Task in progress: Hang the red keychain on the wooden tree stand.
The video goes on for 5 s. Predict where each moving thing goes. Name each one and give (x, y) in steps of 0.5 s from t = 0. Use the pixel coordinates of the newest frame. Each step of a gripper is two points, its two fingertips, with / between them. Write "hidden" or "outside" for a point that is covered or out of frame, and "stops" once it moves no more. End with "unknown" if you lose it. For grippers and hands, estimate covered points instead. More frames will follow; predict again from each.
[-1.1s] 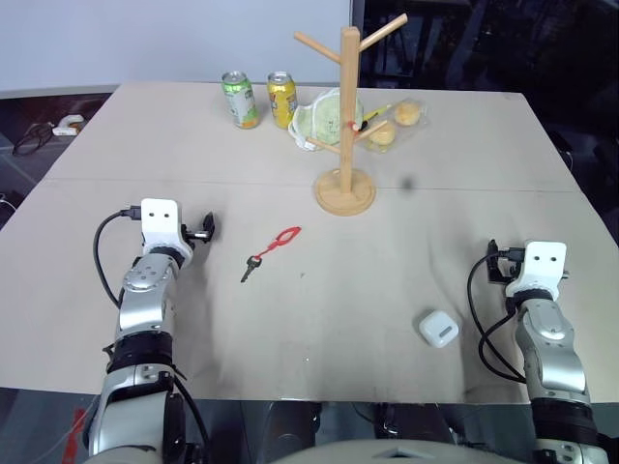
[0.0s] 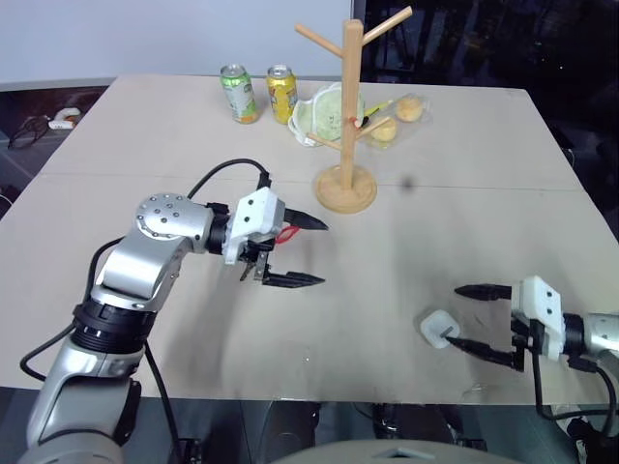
white earbud case: (439, 329) (443, 330) (408, 330) (402, 329) (401, 326) (400, 324) (407, 301) (454, 225) (495, 216) (491, 219) hidden
left gripper: (329, 228)/(325, 280) (349, 257)/(338, 315) (351, 254)/(341, 312) (349, 257)/(339, 315) (344, 260)/(335, 318) (344, 260)/(336, 319) (344, 246)/(338, 304) (345, 210)/(342, 263) (360, 190)/(361, 240) (333, 201)/(342, 246) (262, 208)/(289, 236)
right gripper: (454, 290)/(444, 337) (437, 302)/(437, 351) (429, 323)/(429, 334) (423, 319)/(424, 334) (398, 300)/(410, 344) (390, 297)/(405, 341) (406, 285)/(410, 316) (461, 218)/(445, 238) (504, 209)/(482, 222) (487, 208)/(453, 222) (406, 220)/(388, 258)

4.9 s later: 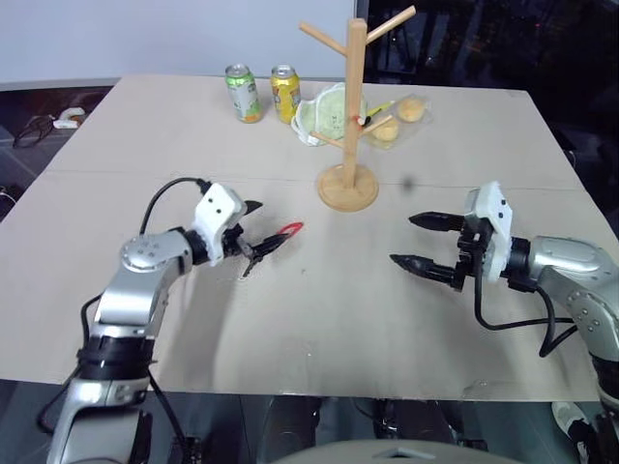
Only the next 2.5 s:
red keychain with key: (272, 251) (272, 251) (269, 239) (306, 168) (327, 158) (348, 148)
left gripper: (263, 204)/(290, 234) (257, 224)/(284, 246) (270, 232)/(273, 236) (304, 165)/(307, 170) (323, 153)/(325, 158) (341, 141)/(344, 146)
right gripper: (408, 218)/(390, 255) (397, 226)/(382, 267) (402, 233)/(386, 273) (427, 199)/(398, 234) (437, 180)/(404, 216) (448, 160)/(410, 198)

